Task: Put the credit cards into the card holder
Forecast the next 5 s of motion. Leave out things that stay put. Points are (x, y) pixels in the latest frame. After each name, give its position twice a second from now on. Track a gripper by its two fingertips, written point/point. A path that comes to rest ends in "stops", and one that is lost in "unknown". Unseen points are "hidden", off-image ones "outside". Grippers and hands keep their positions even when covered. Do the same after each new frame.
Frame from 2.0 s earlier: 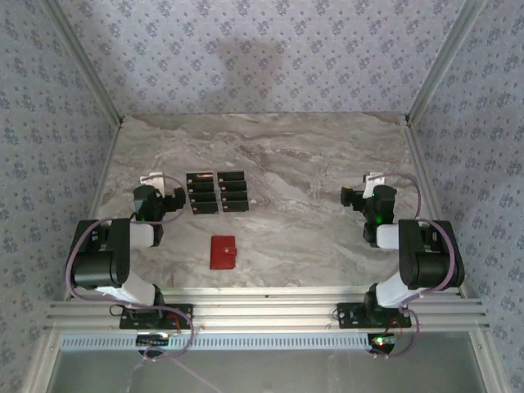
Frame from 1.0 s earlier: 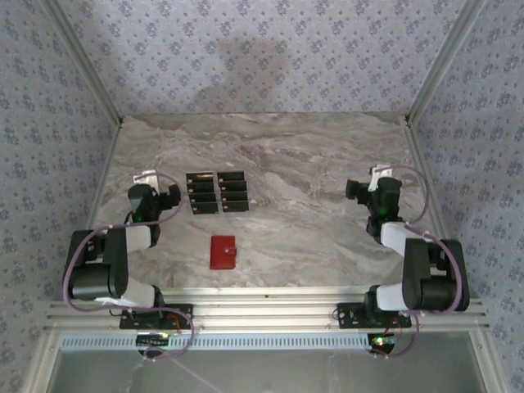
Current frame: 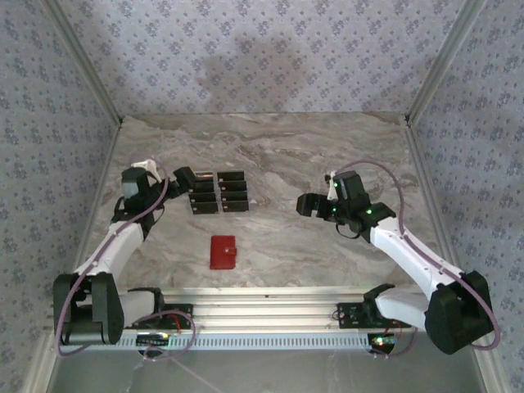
clear tiered rack of black cards: (218, 192) (228, 192) (238, 192) (249, 192) (251, 192) (251, 192) (251, 192) (256, 188) (275, 183) (292, 181) (296, 181)
robot's left gripper: (170, 181)/(190, 171) (184, 186)/(203, 176) (199, 189)/(219, 181) (226, 181)/(248, 179) (232, 179)/(255, 177) (202, 174)/(225, 168) (210, 180)/(231, 174) (222, 188)/(243, 184) (246, 184)/(267, 181) (266, 180)/(288, 178) (241, 172)/(266, 167)
robot's right gripper: (300, 204)/(325, 209) (299, 210)/(324, 213) (304, 210)/(330, 215) (324, 202)/(349, 212) (304, 204)/(329, 210) (280, 211)/(306, 210) (279, 212)/(304, 211) (281, 207)/(306, 207) (305, 201)/(329, 207) (323, 201)/(347, 209) (318, 191)/(342, 199)

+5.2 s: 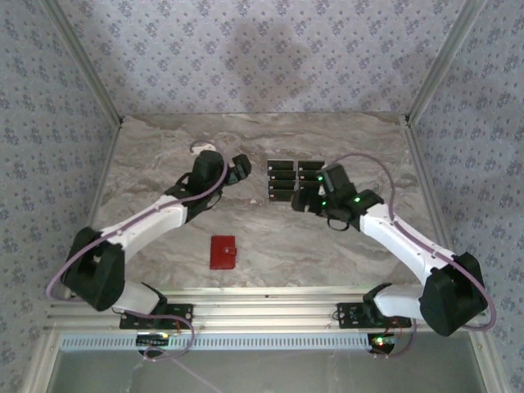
red card holder: (223, 252) (223, 252) (223, 252) (223, 252) (227, 249) (231, 241) (233, 235) stops
robot's left gripper: (220, 171)/(244, 161) (182, 173)/(203, 149) (170, 171)/(187, 141) (175, 171)/(190, 140) (183, 176)/(193, 143) (186, 186)/(197, 154) (199, 186)/(211, 155) (186, 190)/(197, 160) (156, 211)/(166, 182) (158, 213)/(169, 185) (165, 210)/(176, 184)
robot's right gripper: (297, 202)/(322, 207) (248, 247)/(266, 246) (227, 246)/(241, 246) (226, 248)/(238, 249) (231, 245)/(236, 245) (238, 227)/(242, 227) (242, 220)/(248, 221) (239, 223)/(249, 224) (235, 228)/(247, 225) (233, 232)/(243, 228) (232, 231)/(241, 227)

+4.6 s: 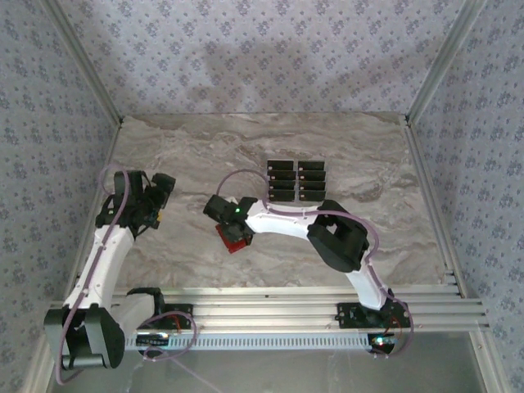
red card holder: (233, 235) (233, 235) (235, 232) (236, 229) (237, 226) (237, 225) (243, 224) (251, 223) (258, 222) stops
robot's left gripper: (161, 211)/(171, 184) (166, 210)/(176, 183) (167, 211)/(178, 184) (182, 217)/(193, 194) (202, 216)/(213, 199) (218, 220)/(228, 208) (230, 215)/(230, 215) (225, 217)/(237, 206) (231, 213)/(247, 203) (239, 213)/(256, 203) (244, 215)/(260, 206)
robot's right gripper: (234, 233)/(243, 229) (233, 232)/(241, 227) (238, 228)/(238, 228) (245, 221)/(245, 221) (243, 220)/(243, 220) (241, 219)/(242, 219) (249, 218)/(250, 218) (267, 213)/(267, 213) stops

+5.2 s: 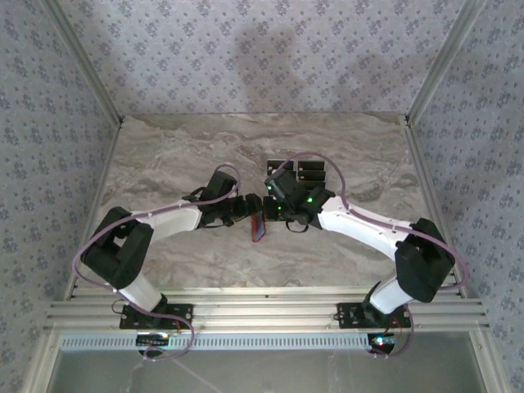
red card holder: (259, 223) (259, 230) (257, 232) (258, 230) (263, 231) (269, 232) (264, 233) (264, 233) (264, 234) (264, 234) (254, 233)
robot's left gripper: (244, 216)/(261, 207) (234, 227)/(251, 217) (221, 230)/(238, 220) (214, 223)/(233, 215) (231, 210)/(251, 203) (254, 216)/(274, 208) (244, 227)/(264, 219) (248, 215)/(270, 211) (249, 224)/(270, 228) (249, 224)/(270, 228) (237, 221)/(259, 225)
robot's right gripper: (267, 209)/(268, 209) (280, 220)/(280, 220) (292, 227)/(292, 227) (293, 222)/(293, 222) (296, 224)/(297, 224) (299, 227)/(300, 227) (297, 226)/(304, 228) (300, 197)/(316, 205) (304, 168)/(319, 180) (301, 153)/(314, 167) (301, 157)/(313, 170)

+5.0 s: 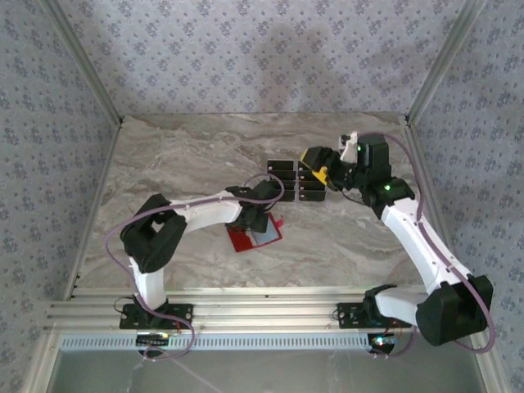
robot's left gripper: (237, 221)/(258, 224) (220, 219)/(243, 218) (210, 237)/(231, 231) (214, 233)/(228, 228) (216, 232)/(230, 228) (213, 211)/(229, 206) (207, 221)/(225, 215) (204, 231)/(222, 224) (204, 230)/(223, 223) (205, 235)/(222, 228) (216, 240)/(230, 235)
robot's right gripper: (301, 158)/(313, 171) (271, 210)/(285, 213) (255, 225)/(269, 224) (255, 225)/(267, 224) (256, 233)/(268, 233) (255, 231)/(269, 231) (255, 226)/(269, 226) (252, 230)/(265, 230) (246, 230)/(259, 231) stops

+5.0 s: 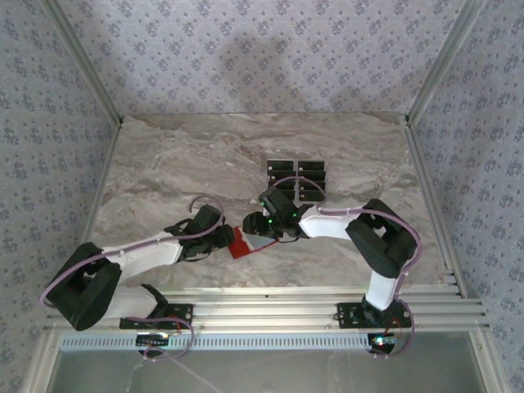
red card holder: (251, 237) (256, 234) (258, 225) stops
robot's left gripper: (216, 241)/(230, 235) (231, 226)/(233, 225) (236, 212)/(237, 211) (222, 208)/(238, 203) (211, 220)/(228, 214) (215, 228)/(236, 223) (227, 234)/(248, 233) (235, 233)/(256, 234) stops
robot's right gripper: (246, 228)/(259, 230) (255, 227)/(268, 230) (259, 229)/(273, 233) (260, 214)/(274, 216) (258, 216)/(273, 217) (255, 221)/(269, 221) (251, 220)/(265, 222) (250, 219)/(263, 221) (250, 219)/(263, 221) (257, 210)/(271, 214) (261, 212)/(275, 217)

